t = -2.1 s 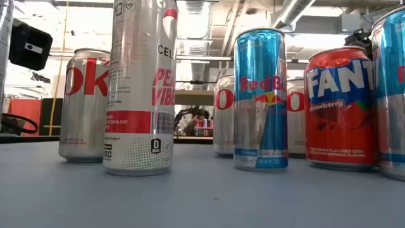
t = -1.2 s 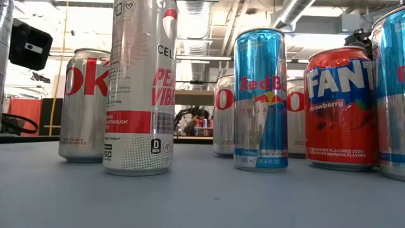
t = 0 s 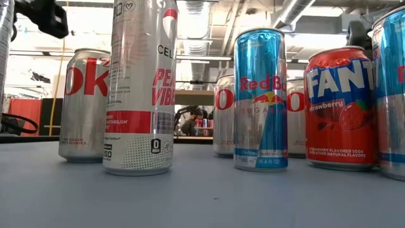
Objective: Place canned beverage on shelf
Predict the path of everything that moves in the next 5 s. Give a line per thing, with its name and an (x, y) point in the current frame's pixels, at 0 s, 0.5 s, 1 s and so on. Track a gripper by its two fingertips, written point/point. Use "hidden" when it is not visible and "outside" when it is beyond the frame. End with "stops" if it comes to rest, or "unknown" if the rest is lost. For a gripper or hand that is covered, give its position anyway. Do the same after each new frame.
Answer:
robot's right gripper: (305, 70)/(305, 70) (316, 8)/(316, 8) outside (289, 11)/(289, 11) (289, 6)/(285, 17) (288, 11)/(283, 22) (273, 33)/(269, 42) (265, 46)/(260, 54) (244, 5)/(240, 18) outside outside

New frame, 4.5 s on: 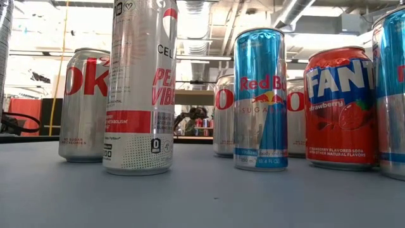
tall white Celsius can: (3, 70) (3, 70) (3, 70) (5, 72) (8, 76) (14, 71) (19, 46) (36, 18) (100, 10) hidden hidden
robot's left gripper: outside outside outside outside (8, 85)/outside (24, 85)/outside (41, 46)/outside outside outside (148, 5)/outside (160, 31)/(158, 27)

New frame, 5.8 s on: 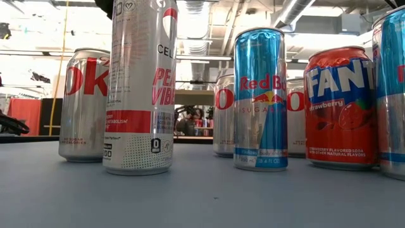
robot's left gripper: (160, 36)/(159, 34) (162, 6)/outside outside outside outside (183, 5)/outside (182, 11)/(183, 2) (183, 17)/(186, 10) (187, 16)/(190, 10) stops

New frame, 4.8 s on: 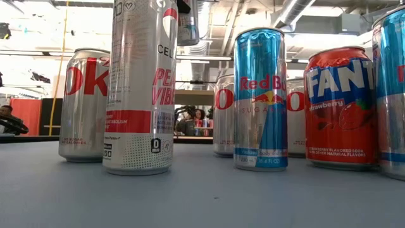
tall white Celsius can: (185, 16) (184, 18) (178, 22) (171, 32) hidden hidden hidden hidden hidden hidden hidden
robot's left gripper: (187, 16)/(191, 9) (182, 13)/(184, 3) (152, 7)/outside outside outside outside stops
robot's right gripper: outside outside outside/(180, 4) (164, 23)/(169, 30) (158, 41)/(163, 47) (162, 49)/(166, 55) (163, 51)/(166, 56) (162, 55)/(164, 60) (161, 55)/(164, 60) stops

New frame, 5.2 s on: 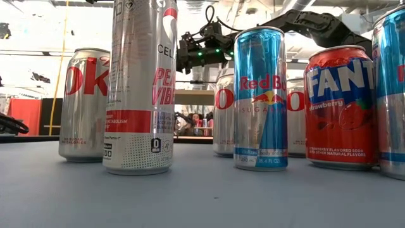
robot's left gripper: outside outside outside outside (143, 5)/outside (142, 1)/outside stops
robot's right gripper: (159, 57)/(162, 63) (157, 56)/(162, 63) (167, 39)/(171, 45) outside/(226, 3) outside outside outside outside outside outside outside

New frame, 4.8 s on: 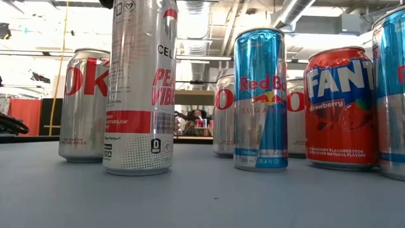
red strawberry Fanta can: hidden hidden hidden hidden hidden hidden hidden (336, 25) (275, 37) (257, 49) (240, 61)
robot's right gripper: outside outside outside outside outside outside outside (337, 20)/(334, 28) (270, 25)/(269, 29) (235, 51)/(231, 50) (232, 61)/(228, 61)

